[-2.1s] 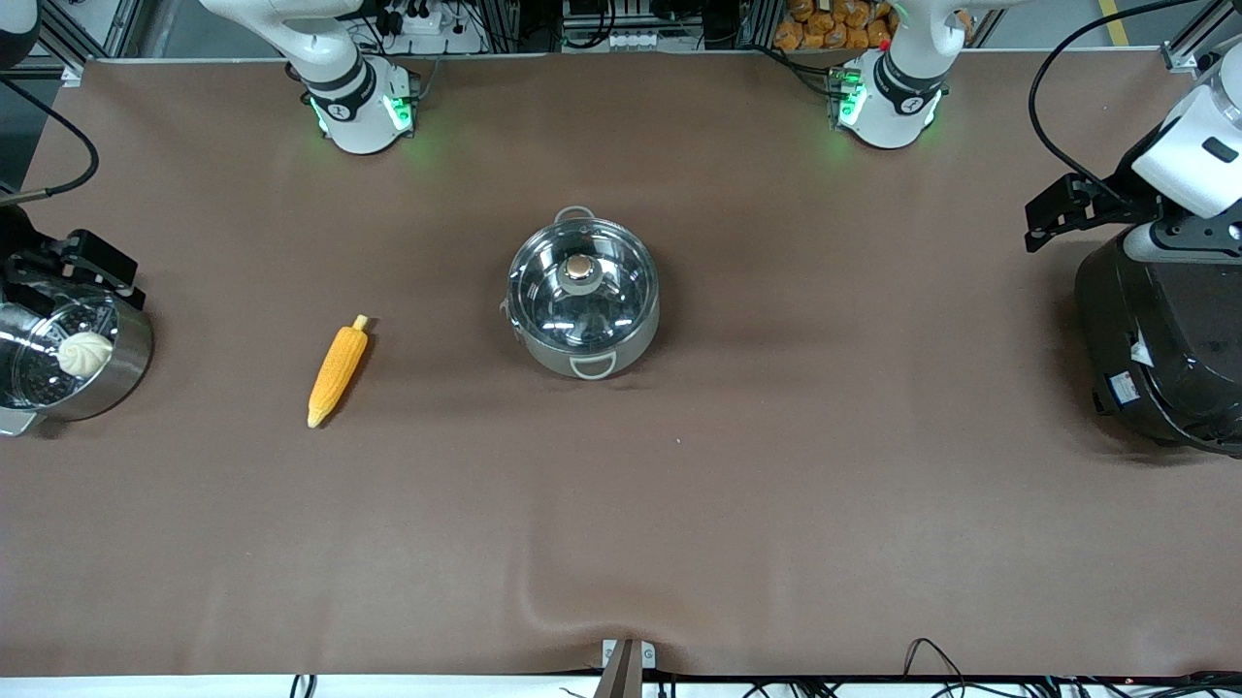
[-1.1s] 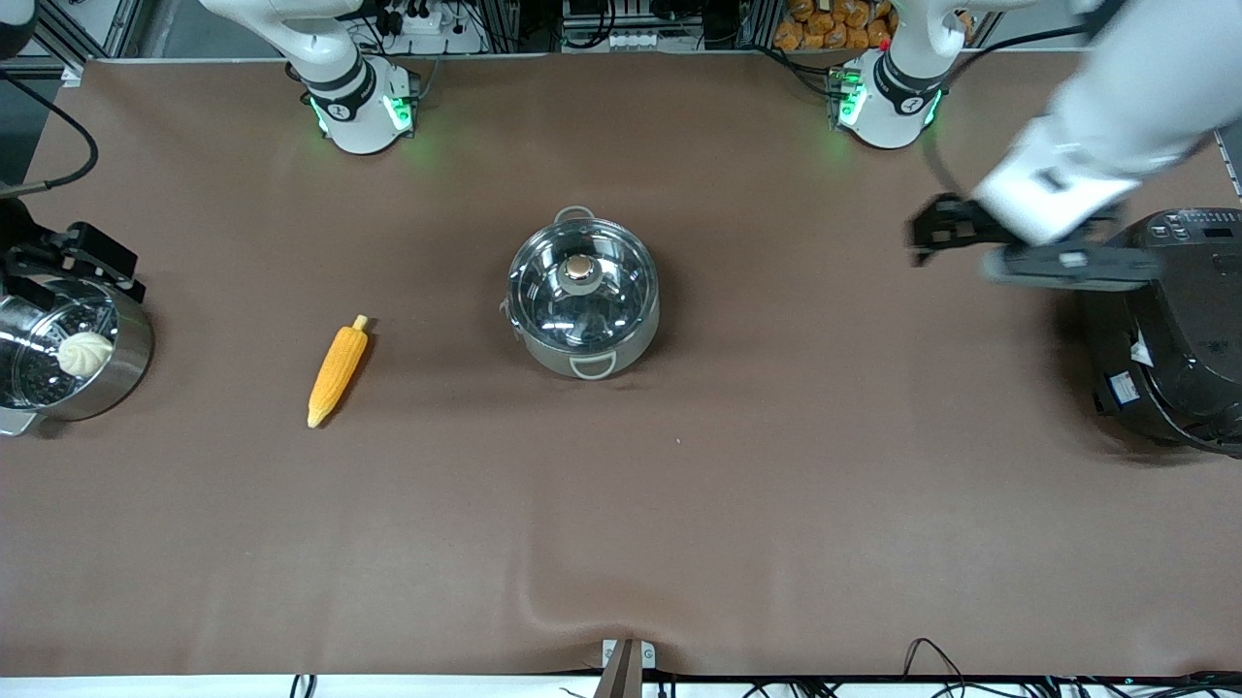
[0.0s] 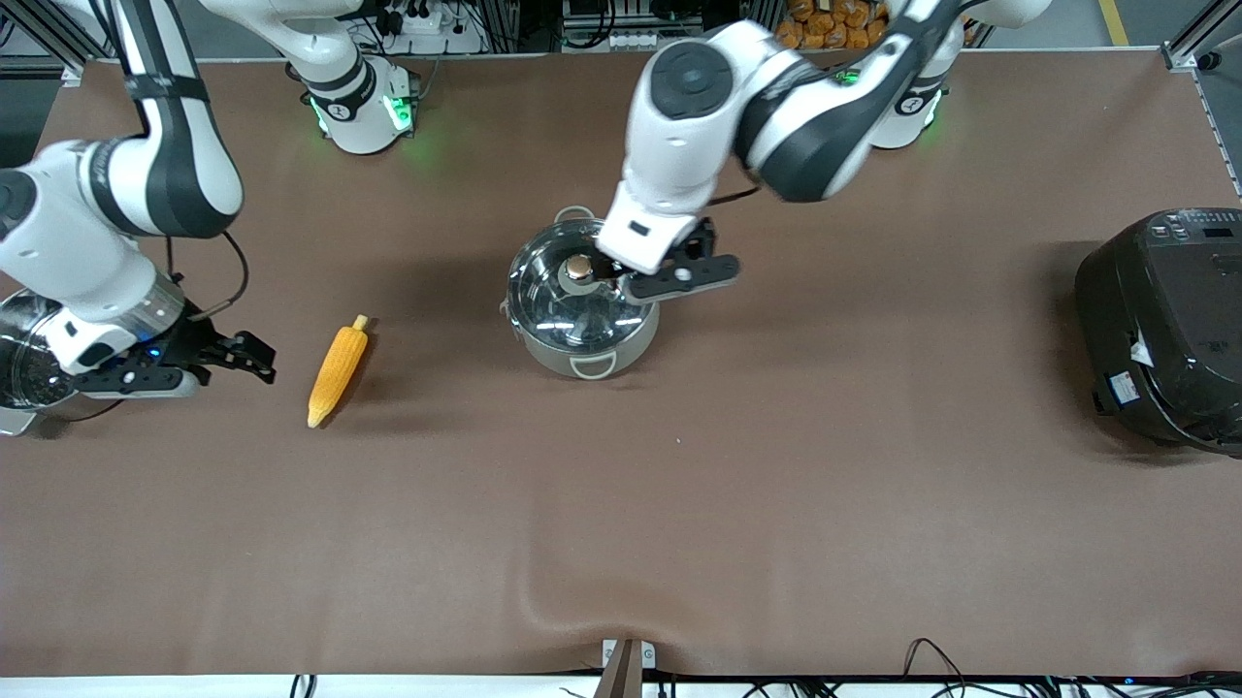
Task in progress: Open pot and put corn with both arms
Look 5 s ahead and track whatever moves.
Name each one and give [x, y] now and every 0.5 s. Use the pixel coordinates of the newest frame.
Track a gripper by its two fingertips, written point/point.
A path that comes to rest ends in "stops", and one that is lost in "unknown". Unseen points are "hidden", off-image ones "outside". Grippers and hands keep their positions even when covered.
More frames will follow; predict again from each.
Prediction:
yellow corn cob: [338, 372] [338, 372] [338, 372] [338, 372] [338, 372] [340, 371] [334, 361] [324, 344] [408, 319] [485, 309] [535, 305]
round glass lid: [582, 283] [582, 283] [582, 283] [582, 283] [582, 283] [583, 282] [608, 276] [703, 281] [824, 293] [870, 313] [875, 325]
robot's left gripper: [611, 283]/[674, 270] [564, 283]/[621, 269] [561, 279]/[608, 268] [562, 277]/[603, 268] [562, 275]/[595, 268] [563, 275]/[592, 268] [572, 254]/[603, 247] [681, 269]/[714, 257] [811, 282]/[845, 270] [863, 309]/[895, 300] [859, 320]/[888, 313]
robot's right gripper: [210, 380]/[270, 379] [259, 383]/[309, 389] [289, 385]/[333, 397] [310, 380]/[352, 391] [320, 378]/[351, 386] [330, 380]/[347, 384] [325, 370]/[343, 374] [313, 356]/[333, 361] [396, 331]/[419, 335] [475, 317]/[498, 322] [532, 322]/[554, 327]

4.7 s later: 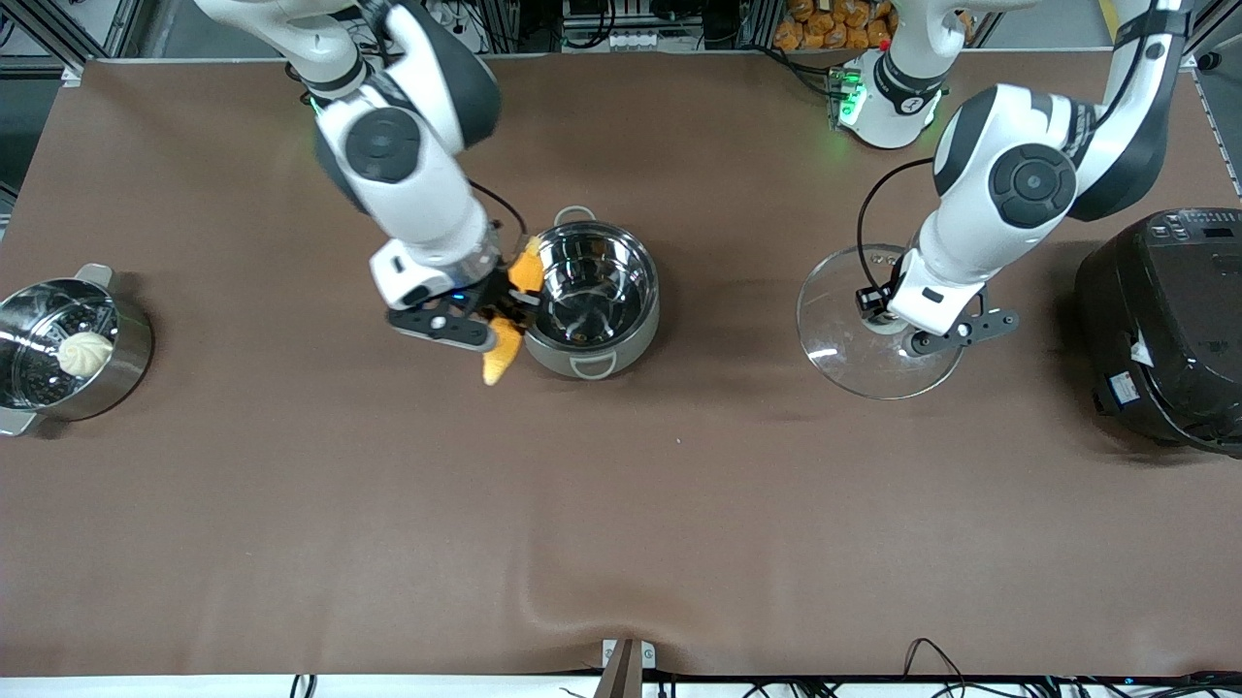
yellow corn cob: [514, 310] [546, 302] [575, 295] [580, 295] stops
round glass lid: [879, 320] [872, 328] [865, 336] stops
robot's left gripper: [869, 315]/[901, 307] [856, 323]/[884, 316] [856, 333]/[883, 327] [856, 338]/[881, 331] [850, 342]/[883, 334] [854, 371]/[903, 360] [896, 371]/[956, 358] [948, 324]/[1018, 309] [971, 289]/[1047, 276] [981, 260]/[1062, 256] [984, 258]/[1066, 255]
robot's right gripper: [499, 323]/[521, 328] [542, 315]/[564, 319] [561, 305]/[582, 307] [565, 300]/[586, 303] [562, 295]/[601, 300] [524, 308]/[578, 317] [354, 320]/[417, 330] [157, 308]/[237, 311] [35, 302]/[120, 302] [35, 324]/[115, 323] [57, 332]/[134, 333]

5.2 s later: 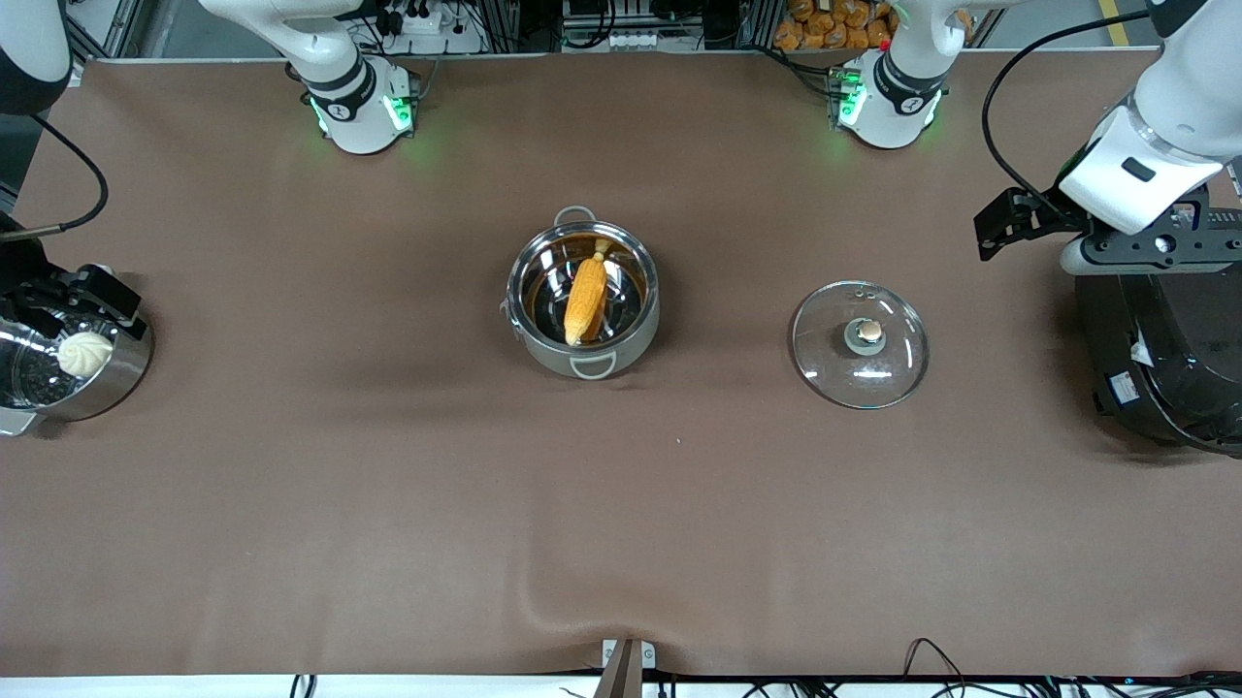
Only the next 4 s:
robot's left gripper: [985, 255]/[1067, 254] [1018, 246]/[1103, 250] [1031, 239]/[1117, 242] stops
robot's right gripper: [62, 332]/[138, 333] [75, 331]/[150, 332] [87, 330]/[162, 331] [85, 318]/[160, 319] [82, 312]/[157, 313] [83, 305]/[158, 307] [83, 301]/[160, 303] stops

